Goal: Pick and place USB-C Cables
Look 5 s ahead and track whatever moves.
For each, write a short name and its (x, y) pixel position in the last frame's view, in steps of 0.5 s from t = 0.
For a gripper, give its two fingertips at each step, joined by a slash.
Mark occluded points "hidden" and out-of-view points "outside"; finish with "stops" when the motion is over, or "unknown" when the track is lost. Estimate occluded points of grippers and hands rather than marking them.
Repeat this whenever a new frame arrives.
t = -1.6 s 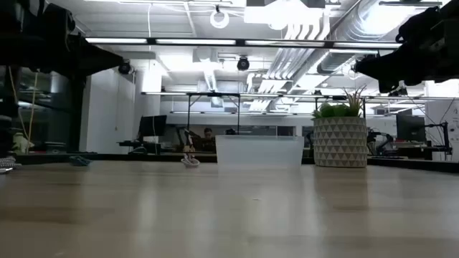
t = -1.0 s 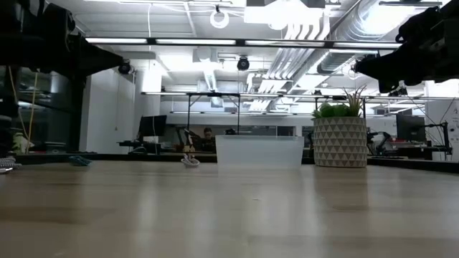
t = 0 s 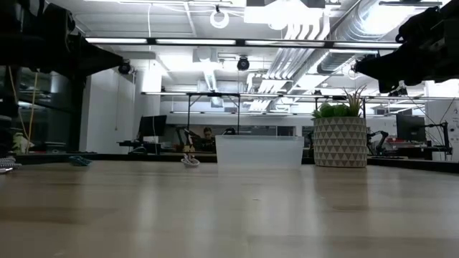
robot's left gripper: (123, 61)/(123, 61) (123, 61)/(123, 61) (123, 61)/(123, 61) (123, 61)/(123, 61) (123, 61)/(123, 61) (123, 61)/(123, 61) (123, 59)/(123, 59) (133, 59)/(136, 57) (111, 106)/(96, 112) (92, 149)/(68, 152) (89, 158)/(67, 161)

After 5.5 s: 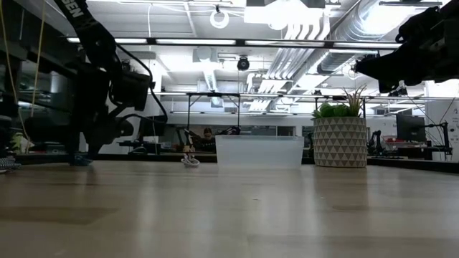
teal coiled cable: (81, 161) (98, 148) (201, 58) (247, 44) (256, 66) (264, 89) (261, 98) (255, 103) (249, 109) (254, 128) (255, 133)
robot's left gripper: (89, 160)/(75, 163) (104, 144)/(104, 144) (207, 34)/(207, 34) (255, 25)/(255, 25) (258, 31)/(258, 31) (269, 69)/(269, 69) (272, 73)/(272, 73) (271, 75)/(271, 75) (254, 93)/(254, 93) (260, 113)/(260, 113) (260, 122)/(260, 122)

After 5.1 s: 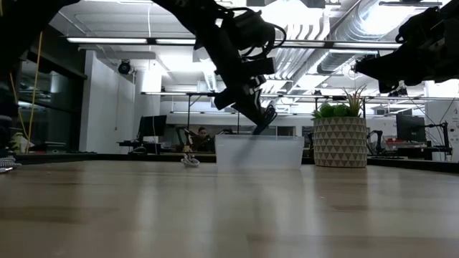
teal coiled cable: (255, 133) (261, 149) (268, 165) stops
robot's left gripper: (261, 122)/(260, 123) (264, 125)/(261, 129) (271, 54)/(272, 51) (233, 39)/(234, 33) (196, 38)/(197, 30) (195, 30)/(191, 21) (197, 37)/(196, 30) (197, 49)/(196, 43) (193, 101)/(191, 104) (193, 143)/(181, 152) (194, 157)/(178, 165)
robot's right gripper: (355, 69)/(355, 69) (355, 69)/(355, 69) (355, 70)/(355, 70) (355, 70)/(355, 70) (355, 70)/(355, 70) (355, 70)/(355, 70) (353, 52)/(353, 52) (348, 41)/(347, 50) (330, 62)/(333, 73) (330, 70)/(333, 80) (330, 71)/(333, 81)

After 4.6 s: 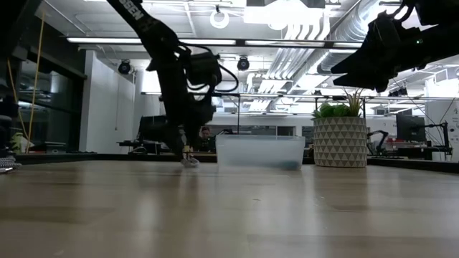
light gray coiled cable: (190, 162) (190, 162) (184, 161) (199, 108) (214, 55) (217, 46) (247, 74) (252, 122) (250, 147) (249, 162) (249, 162)
robot's left gripper: (193, 146)/(181, 155) (193, 159)/(178, 166) (179, 159)/(177, 159) (189, 91)/(189, 91) (219, 56)/(219, 56) (220, 51)/(220, 51) (249, 67)/(249, 67) (245, 129)/(245, 129) (243, 142)/(243, 142) (243, 140)/(242, 144) (237, 99)/(240, 101)

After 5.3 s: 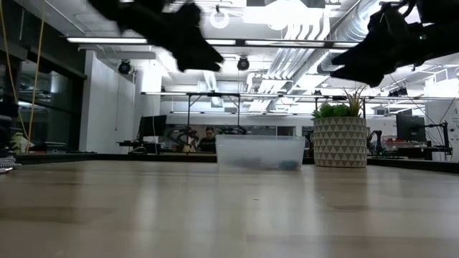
robot's left gripper: (219, 68)/(222, 63) (176, 21)/(171, 6) (175, 13)/outside (175, 16)/(171, 1) (175, 16)/(171, 1) (175, 16)/(171, 1) (175, 16)/(171, 1) (176, 18)/(171, 4) (176, 17)/(171, 4) (174, 4)/outside outside
robot's right gripper: (330, 62)/(330, 73) (329, 28)/(327, 42) (333, 19)/(327, 37) (333, 20)/(327, 38) (340, 21)/(328, 41) outside outside outside outside outside (357, 100)/(356, 100)

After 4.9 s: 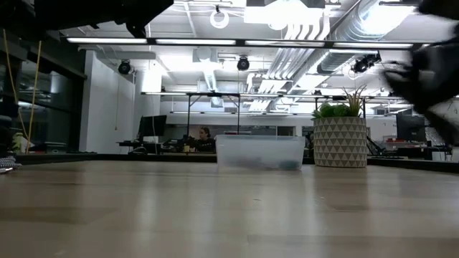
black coiled cable: (403, 83) (300, 46) (279, 39) (277, 44) (276, 61) (269, 108) (267, 147) (267, 156) stops
robot's left gripper: outside (175, 14)/(171, 4) (176, 17)/(171, 7) stops
robot's right gripper: (404, 108)/(403, 108) (288, 47)/(288, 47) (272, 37)/(272, 37) (272, 37)/(272, 37) (273, 55)/(273, 56) (266, 103)/(266, 103) (262, 149)/(263, 149) (270, 147)/(271, 144) (293, 103)/(293, 107) (298, 34)/(293, 45) (297, 36)/(293, 46)

